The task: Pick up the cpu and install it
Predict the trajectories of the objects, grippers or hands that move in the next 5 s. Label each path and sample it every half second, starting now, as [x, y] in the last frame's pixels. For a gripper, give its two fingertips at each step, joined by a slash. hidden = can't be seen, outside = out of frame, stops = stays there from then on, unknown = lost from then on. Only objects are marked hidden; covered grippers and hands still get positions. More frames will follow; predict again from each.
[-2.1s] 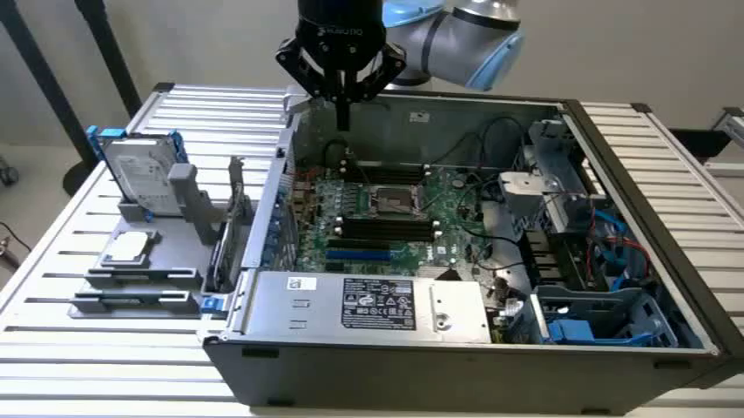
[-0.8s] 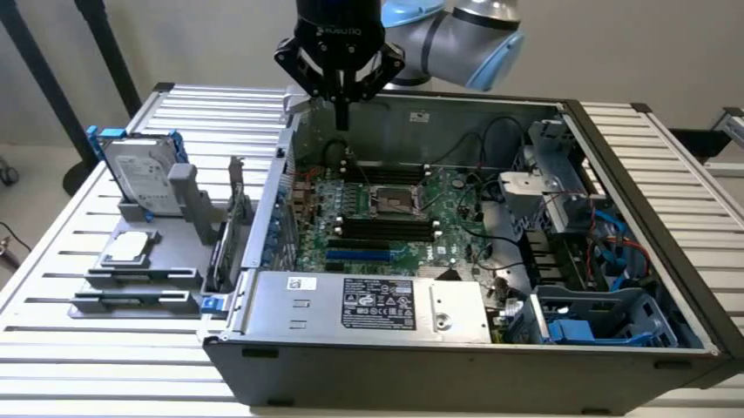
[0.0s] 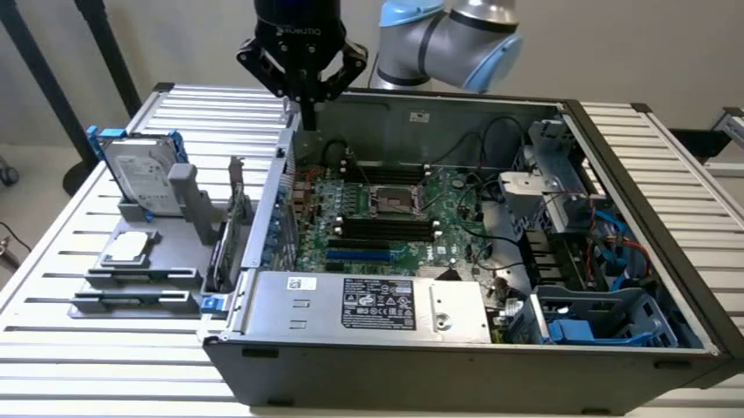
gripper: [312, 127]/[312, 127] [293, 129]/[292, 129] [273, 131]/[272, 131] [253, 133]/[253, 133] [232, 134]/[232, 134] [212, 136]/[212, 136] [192, 137]/[192, 137] [171, 139]/[171, 139] [152, 140]/[151, 140] [134, 142]/[133, 142] [119, 146]/[119, 146]

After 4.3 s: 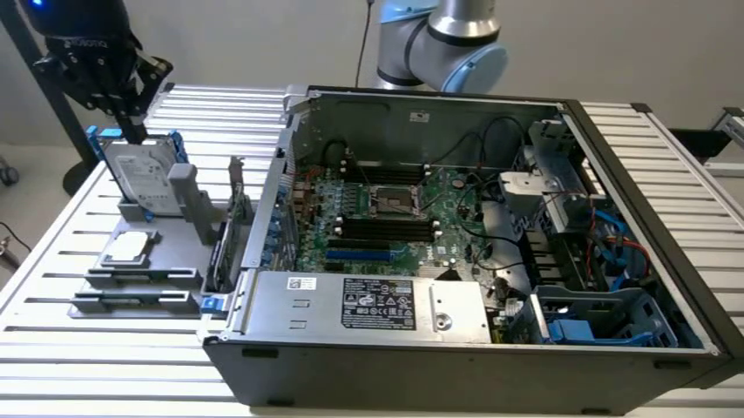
gripper: [141, 141]/[140, 141] [125, 144]/[124, 144] [115, 149]/[115, 149] [110, 153]/[109, 153] [103, 156]/[103, 156] [97, 158]/[96, 158] [94, 158]/[94, 158] [94, 158]/[94, 158] [94, 158]/[94, 158] [97, 158]/[91, 158] [107, 158]/[81, 158]

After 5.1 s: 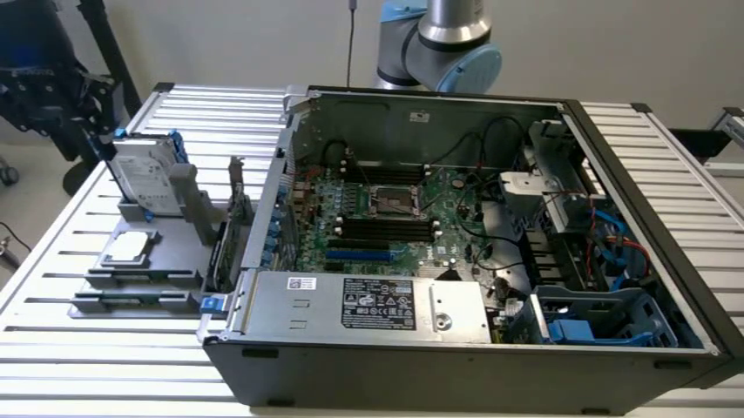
gripper: [109, 157]/[78, 158] [115, 161]/[77, 162] [117, 167]/[81, 167] [123, 172]/[80, 172] [123, 180]/[81, 180] [122, 191]/[80, 191] [122, 198]/[80, 198] [124, 198]/[82, 198] [121, 202]/[79, 202] [131, 208]/[89, 207] [136, 213]/[94, 212]

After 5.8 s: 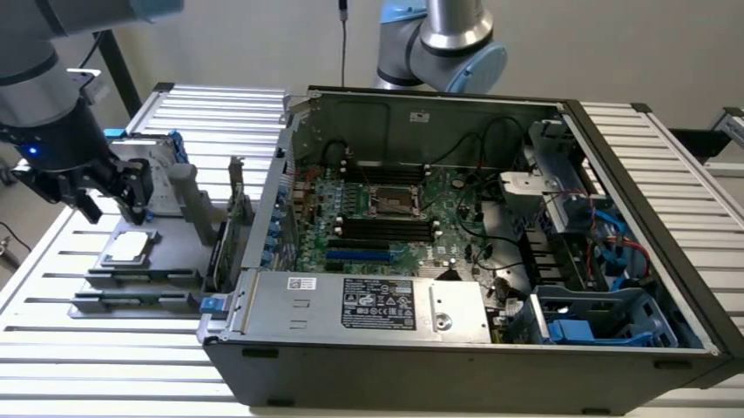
gripper: [140, 220]/[99, 220] [142, 225]/[102, 224] [143, 229]/[103, 228] [141, 233]/[102, 232] [142, 237]/[104, 236] [144, 240]/[105, 240] [146, 242]/[102, 241] [146, 244]/[102, 242] stops

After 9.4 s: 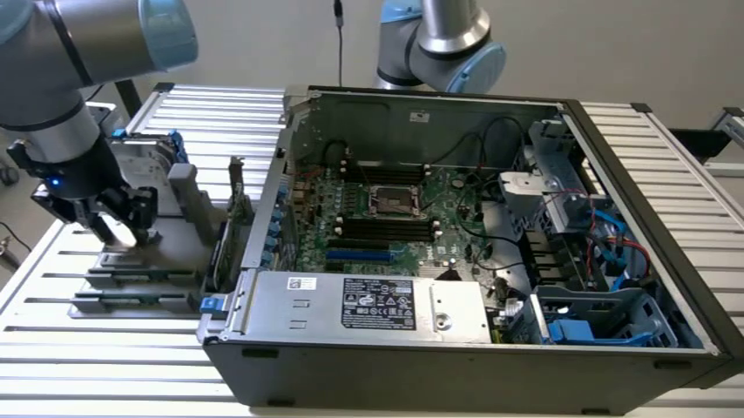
silver square CPU: [121, 237] [114, 226] [107, 213] [103, 202] [103, 190] [108, 177] [119, 163] [131, 150] [143, 137] [155, 123] [175, 118]
gripper: [142, 240]/[110, 238] [136, 230]/[102, 228] [130, 219]/[94, 217] [124, 207]/[88, 205] [125, 195]/[88, 193] [131, 182]/[92, 180] [141, 169]/[101, 166] [153, 154]/[111, 151] [166, 141]/[122, 137] [181, 129]/[136, 124] [198, 121]/[154, 116]

